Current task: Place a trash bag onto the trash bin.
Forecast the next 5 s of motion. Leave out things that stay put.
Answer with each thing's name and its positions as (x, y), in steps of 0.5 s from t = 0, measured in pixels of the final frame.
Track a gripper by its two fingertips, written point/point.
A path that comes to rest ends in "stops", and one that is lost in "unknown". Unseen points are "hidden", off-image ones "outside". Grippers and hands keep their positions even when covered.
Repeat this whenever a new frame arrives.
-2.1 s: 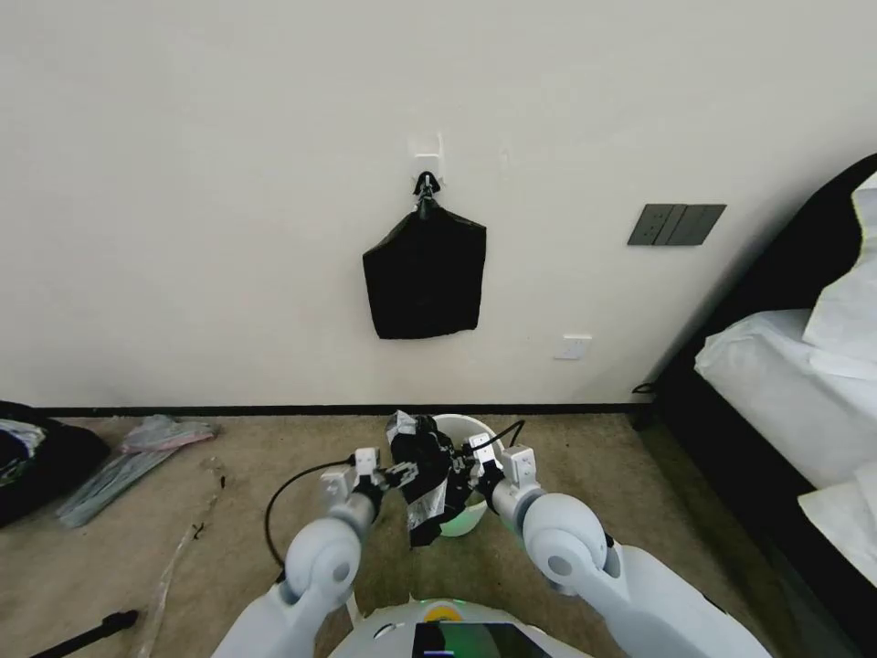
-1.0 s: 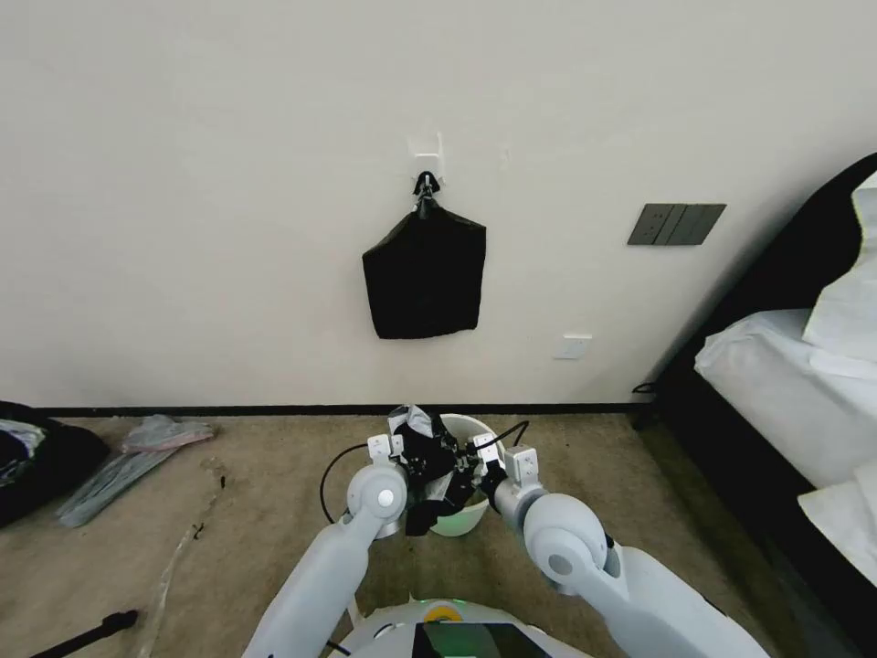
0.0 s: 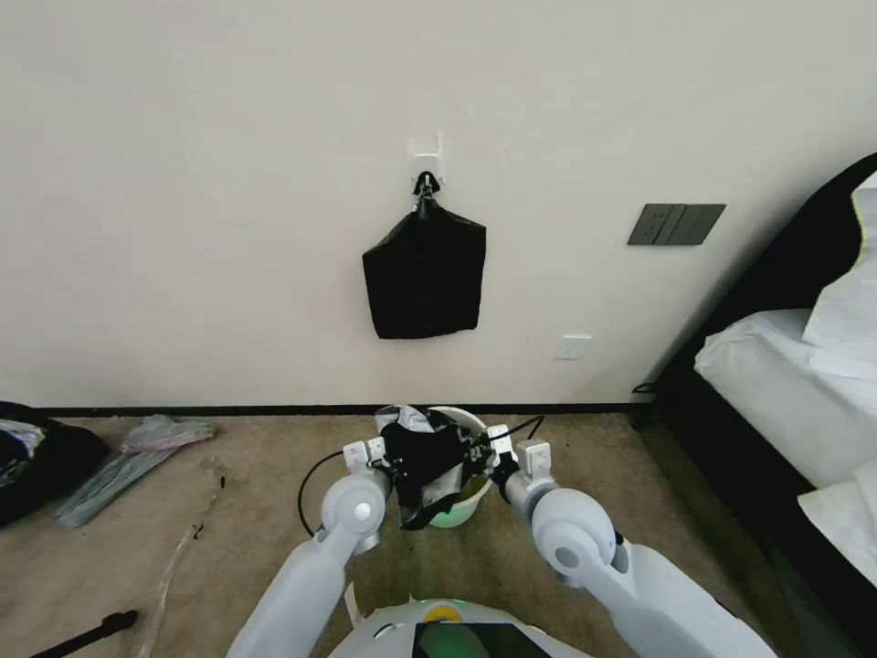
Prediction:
black trash bag: (426, 463) (428, 455) (435, 447) (434, 449) (427, 449) (426, 455) (434, 467) (432, 478) (432, 478) (436, 470) (440, 463)
light green trash bin: (441, 466) (437, 463) (427, 458) (426, 456) (425, 453) (428, 458) (434, 470) (437, 480) (437, 481) (440, 497) (443, 497)
robot's left gripper: (399, 460)/(399, 460) (391, 459)/(392, 459) (377, 454)/(377, 454) (379, 451)/(380, 451) (376, 445)/(377, 445) (379, 443)/(379, 443) (386, 451)/(386, 451) (386, 458)/(387, 458) (386, 459)/(387, 459) (385, 460)/(385, 460) (391, 452)/(392, 452)
robot's right gripper: (467, 441)/(467, 441) (486, 421)/(485, 421) (511, 425)/(511, 425) (509, 418)/(494, 426) (487, 398)/(457, 440) (480, 393)/(463, 443) (460, 418)/(458, 468) (445, 432)/(446, 470) (442, 453)/(443, 460) (446, 389)/(446, 389) (461, 381)/(461, 381)

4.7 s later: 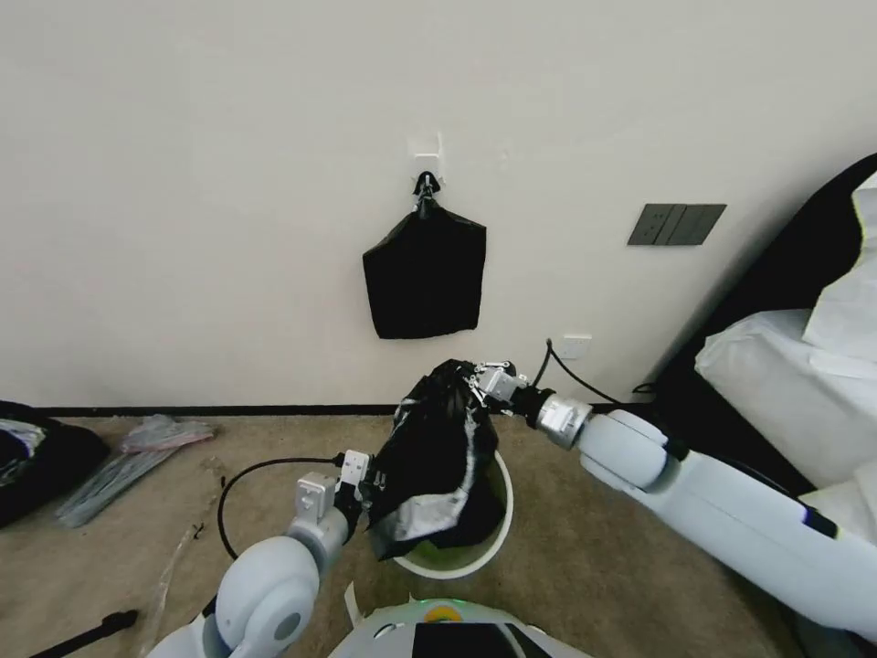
black trash bag: (437, 466) (441, 461) (435, 454) (429, 448) (424, 443) (426, 441) (431, 438) (429, 435) (423, 425) (416, 412) (411, 410)
light green trash bin: (441, 503) (444, 493) (439, 483) (433, 473) (429, 464) (429, 461) (433, 458) (431, 458) (426, 448) (419, 434) (414, 429)
robot's left gripper: (389, 459)/(389, 459) (391, 445)/(391, 445) (390, 444)/(391, 444) (383, 442)/(383, 442) (375, 435)/(376, 435) (381, 432)/(382, 432) (386, 430)/(387, 430) (385, 426)/(385, 426) (378, 427)/(378, 427) (367, 415)/(367, 414) (366, 409)/(366, 409)
robot's right gripper: (453, 361)/(453, 361) (476, 393)/(476, 393) (477, 400)/(475, 407) (518, 355)/(494, 378) (508, 372)/(464, 397) (461, 398)/(421, 407) (467, 400)/(437, 404) (463, 405)/(457, 406) (485, 403)/(485, 403) (508, 400)/(508, 400) (487, 377)/(467, 381)

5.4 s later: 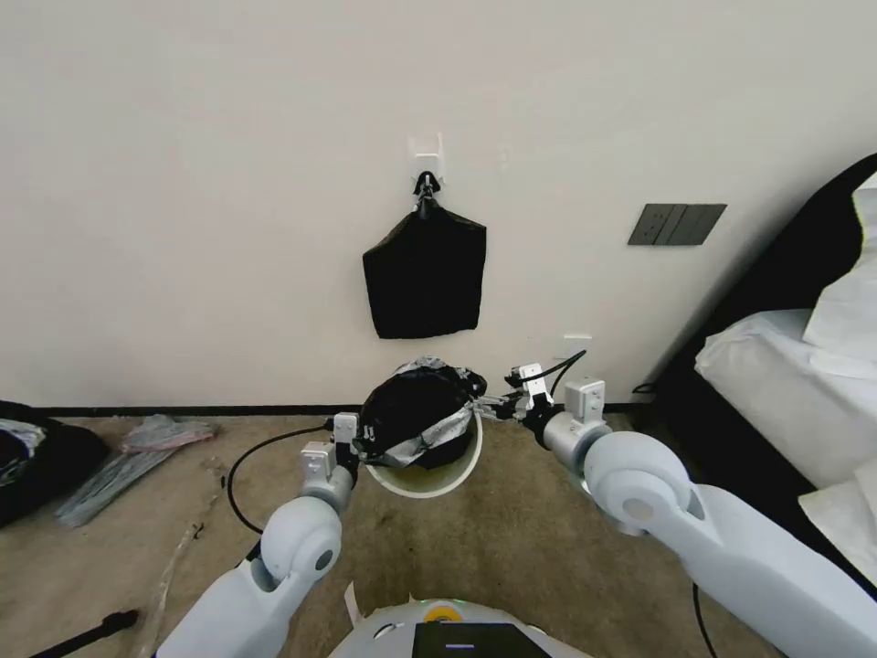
light green trash bin: (421, 435) (422, 435) (422, 435) (422, 426) (416, 418) (411, 416) (411, 419) (416, 425) (420, 430) (421, 428) (423, 418)
robot's left gripper: (371, 413)/(372, 413) (373, 412)/(373, 412) (374, 413)/(374, 413) (371, 402)/(372, 402) (365, 398)/(366, 398) (363, 410)/(363, 410) (355, 405)/(356, 405) (367, 411)/(367, 411) (371, 413)/(372, 413) (373, 411)/(373, 411) (370, 406)/(371, 406)
robot's right gripper: (505, 378)/(467, 387) (493, 385)/(476, 388) (493, 387)/(493, 387) (499, 426)/(499, 426) (488, 450)/(488, 450) (487, 439)/(479, 442) (521, 411)/(487, 424) (465, 424)/(430, 462) (455, 446)/(430, 476) (446, 458)/(439, 466) (435, 460)/(435, 461)

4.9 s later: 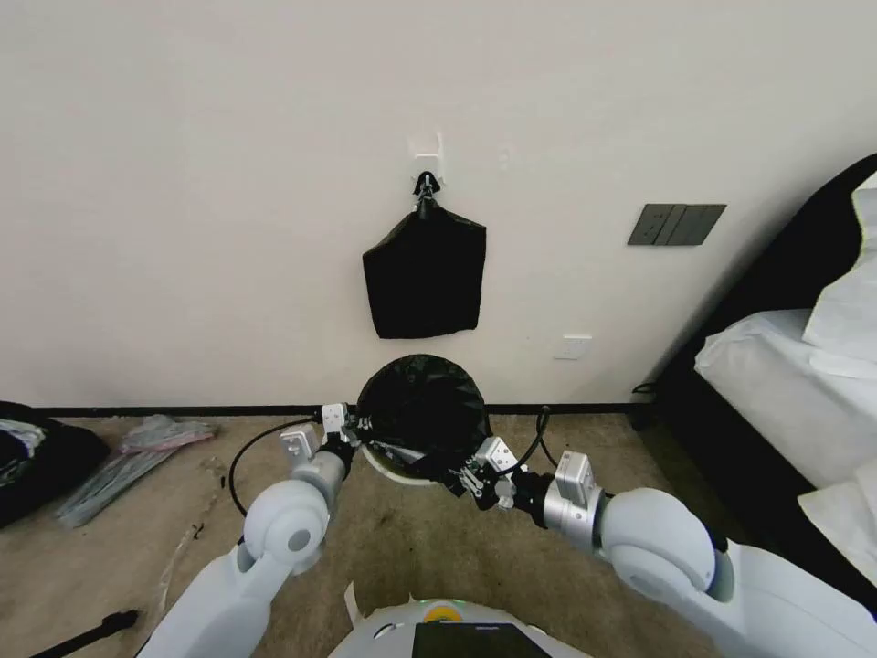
black trash bag: (423, 418) (429, 410) (426, 411) (426, 411) (422, 411) (411, 405) (410, 421) (423, 444) (431, 450) (432, 446) (436, 444)
light green trash bin: (421, 422) (427, 408) (425, 407) (426, 410) (422, 409) (411, 403) (410, 423) (422, 448) (429, 454) (430, 450) (434, 447)
robot's left gripper: (371, 409)/(371, 409) (377, 403)/(377, 403) (377, 405)/(378, 405) (378, 409)/(378, 409) (374, 411)/(375, 410) (366, 406)/(366, 406) (360, 414)/(360, 414) (381, 435)/(381, 435) stops
robot's right gripper: (439, 459)/(439, 459) (428, 477)/(427, 477) (412, 485)/(412, 485) (421, 481)/(421, 481) (425, 486)/(425, 486) (429, 478)/(417, 492) (451, 458)/(421, 490) (451, 447)/(440, 454) (430, 446)/(430, 446) (424, 450)/(424, 450) (410, 444)/(410, 444)

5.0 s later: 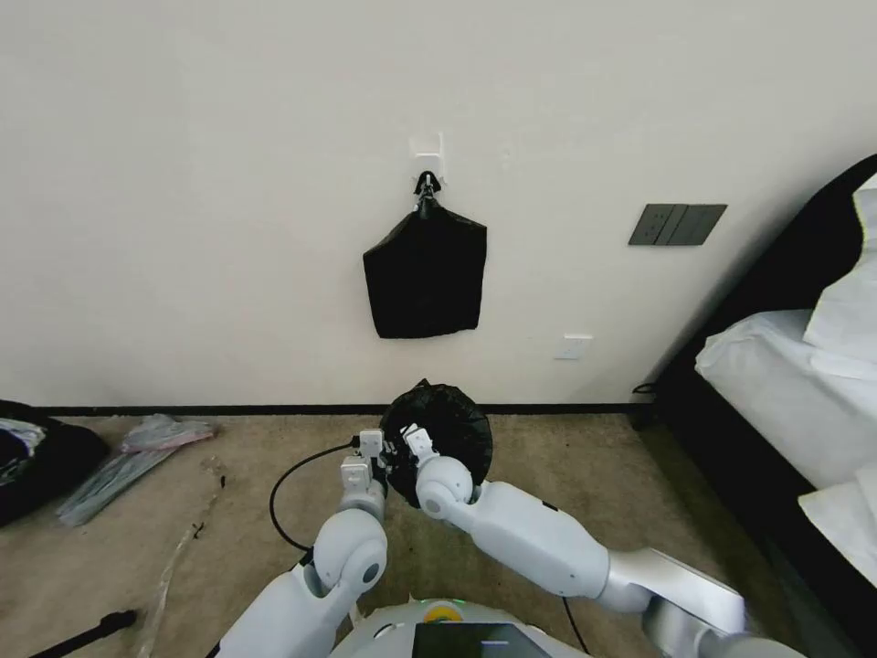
black trash bag: (436, 444) (433, 446) (434, 446) (435, 447) (433, 448) (425, 449) (418, 451) (419, 470) stops
light green trash bin: (434, 447) (433, 448) (434, 449) (435, 450) (433, 451) (426, 453) (419, 455) (421, 474) stops
robot's left gripper: (386, 429)/(386, 429) (380, 431)/(381, 431) (381, 431)/(381, 431) (382, 430)/(382, 430) (383, 430)/(383, 430) (378, 436)/(378, 436) (375, 449)/(375, 449) (375, 470)/(378, 468) (359, 467)/(384, 459) (324, 425)/(367, 424) (282, 438)/(334, 438)
robot's right gripper: (409, 444)/(409, 444) (411, 443)/(411, 443) (412, 445)/(412, 445) (413, 445)/(413, 445) (415, 447)/(415, 447) (410, 441)/(401, 446) (440, 422)/(408, 442) (456, 426)/(416, 451) (461, 423)/(420, 445) (494, 384)/(450, 394) (571, 413)/(520, 416)

